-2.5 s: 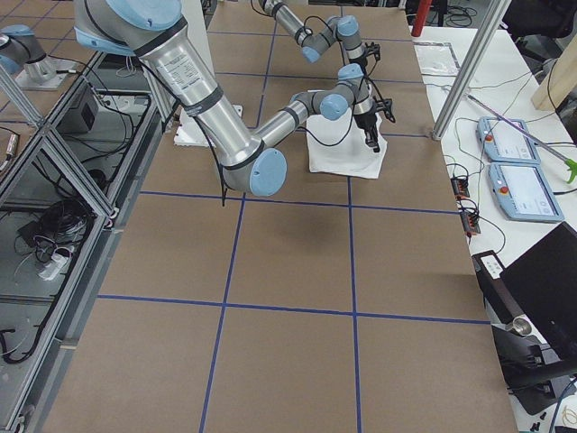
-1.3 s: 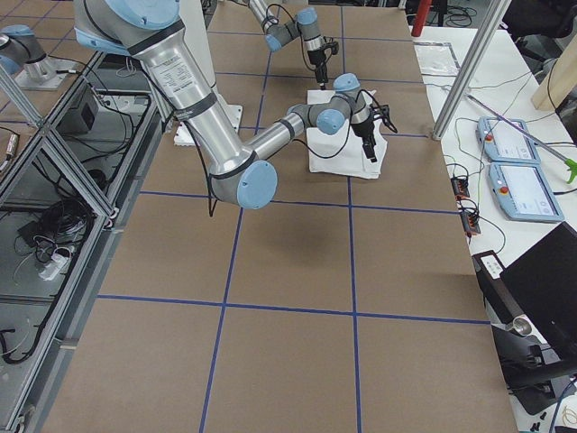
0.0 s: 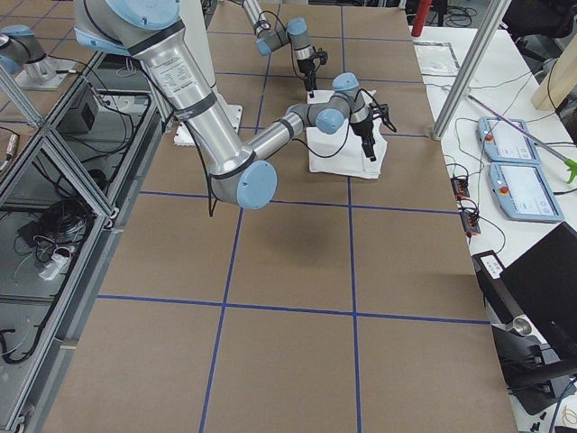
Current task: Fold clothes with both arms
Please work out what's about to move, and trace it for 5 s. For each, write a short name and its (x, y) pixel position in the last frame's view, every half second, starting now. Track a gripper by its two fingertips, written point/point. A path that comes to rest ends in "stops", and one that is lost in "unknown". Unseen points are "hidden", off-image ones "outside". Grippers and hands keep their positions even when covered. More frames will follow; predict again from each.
white cloth: (345, 133) (345, 132) (345, 132) (352, 121) (360, 106) (366, 95) stops
robot's left gripper: (315, 92)/(312, 99) (315, 93)/(312, 99) (314, 97)/(314, 97) (322, 80)/(322, 80) (361, 60)/(361, 61) (392, 61)/(392, 61) (396, 52)/(395, 59) (390, 44)/(386, 56) (386, 44)/(383, 55) stops
robot's right gripper: (373, 145)/(374, 161) (373, 146)/(373, 161) (372, 146)/(373, 161) (372, 144)/(373, 159) (368, 139)/(369, 154) (365, 135)/(366, 150) (367, 120)/(366, 136) (367, 102)/(365, 117) (364, 109)/(363, 122) (360, 117)/(360, 127) (359, 119)/(359, 127)

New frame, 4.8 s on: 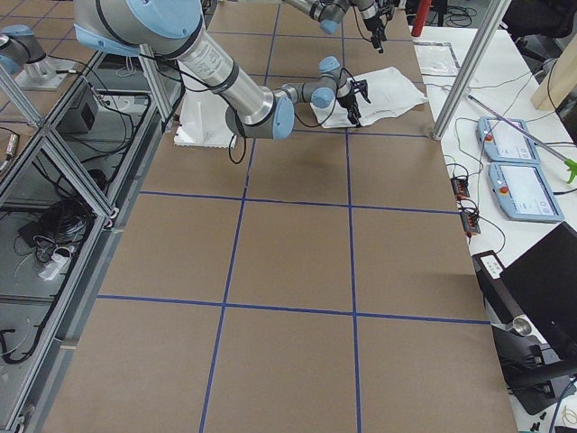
white cloth: (368, 98) (368, 98) (368, 98) (362, 104) (350, 115) (343, 122) (340, 124) stops
robot's right gripper: (359, 118)/(359, 127) (359, 120)/(359, 128) (360, 124)/(360, 125) (361, 120)/(361, 121) (334, 129)/(334, 130) (313, 138)/(313, 139) (314, 124)/(314, 134) (338, 113)/(339, 124) (350, 122)/(352, 131) (348, 133)/(351, 142) (347, 137)/(350, 145)

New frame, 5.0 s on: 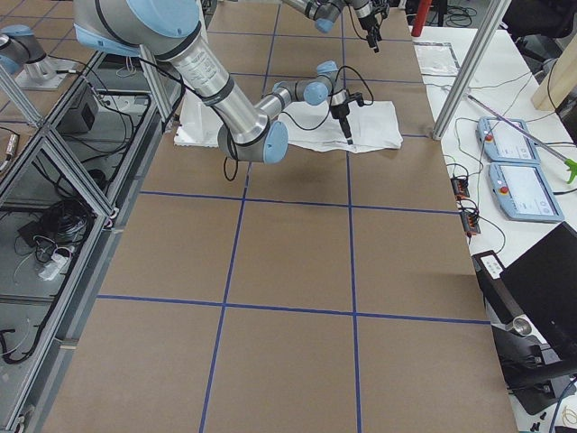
robot's right gripper: (347, 138)/(350, 146) (347, 141)/(352, 147) (348, 150)/(354, 156) (348, 150)/(354, 157) (351, 128)/(354, 136) (349, 136)/(352, 144) (346, 144)/(349, 151) (345, 158)/(349, 164) (341, 150)/(347, 158) (319, 133)/(320, 143) (307, 138)/(306, 146)

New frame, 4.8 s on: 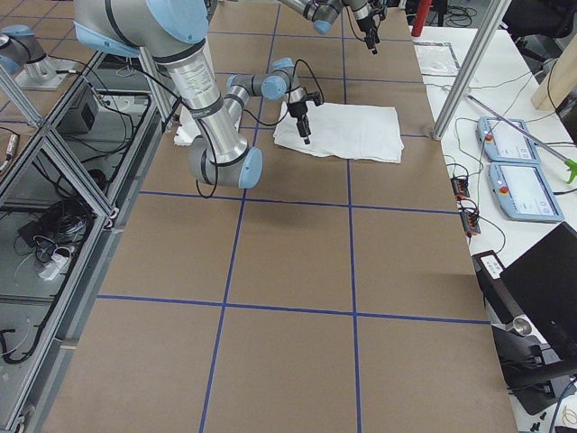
robot's left gripper: (378, 45)/(375, 55) (377, 45)/(375, 55) (377, 46)/(374, 56) (377, 46)/(374, 56) (377, 46)/(374, 56) (369, 46)/(366, 54) (333, 55)/(332, 59) (301, 85)/(303, 87) (294, 101)/(296, 104) stops
robot's right gripper: (310, 135)/(309, 144) (308, 138)/(307, 145) (314, 139)/(311, 147) (310, 148)/(308, 153) (303, 156)/(301, 160) (303, 136)/(301, 145) (297, 132)/(296, 149) (291, 135)/(287, 155) stops

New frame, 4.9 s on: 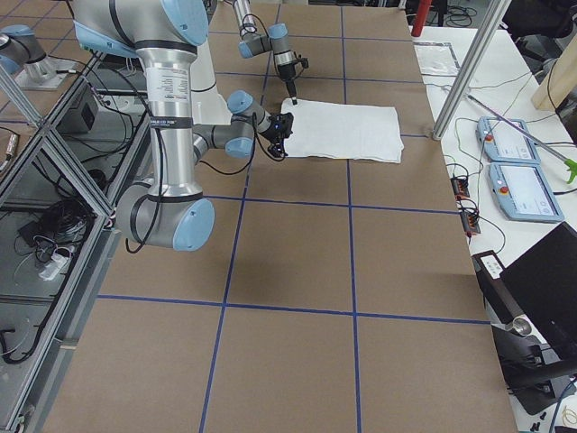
white cloth: (339, 131) (339, 131) (339, 131) (339, 131) (339, 131) (339, 131) (339, 131) (339, 131) (339, 131) (337, 129) (325, 126)
robot's left gripper: (294, 103)/(295, 106) (293, 106)/(294, 108) (292, 106)/(293, 108) (292, 107)/(293, 107) (293, 107)/(293, 107) (293, 107)/(293, 107) (293, 107)/(293, 107) (293, 106)/(293, 107) (293, 106)/(293, 106) (292, 105)/(292, 105) (287, 90)/(287, 90)
robot's right gripper: (291, 135)/(287, 155) (291, 135)/(287, 155) (291, 135)/(286, 156) (287, 131)/(280, 150) (285, 124)/(275, 137) (285, 127)/(274, 139) (285, 128)/(274, 139) (286, 128)/(275, 138) (285, 131)/(281, 135) (284, 132)/(283, 132) (269, 112)/(268, 113)

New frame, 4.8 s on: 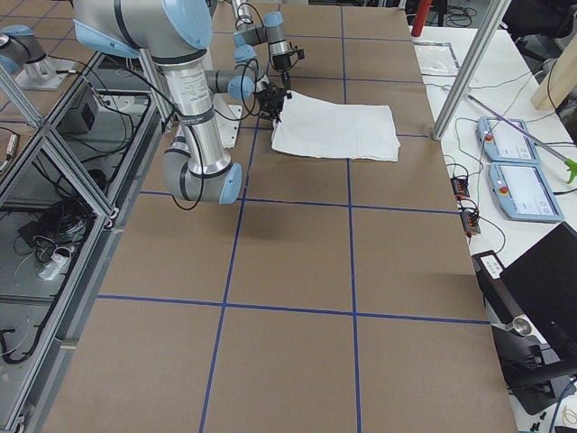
white cloth: (334, 128) (315, 124) (304, 123) (313, 126) (322, 130) (327, 132) stops
robot's left gripper: (290, 101)/(290, 101) (280, 77)/(280, 78) (285, 75)/(285, 76) (313, 82)/(313, 82) (335, 95)/(335, 96) (343, 104)/(343, 104) (348, 94)/(347, 100) (347, 84)/(344, 93) (340, 91)/(335, 101) (339, 98)/(334, 109) (350, 101)/(348, 112)
robot's right gripper: (280, 124)/(280, 125) (261, 103)/(260, 103) (274, 102)/(273, 102) (305, 103)/(305, 104) (329, 116)/(329, 117) (337, 126)/(337, 126) (343, 121)/(339, 130) (344, 115)/(336, 129) stops

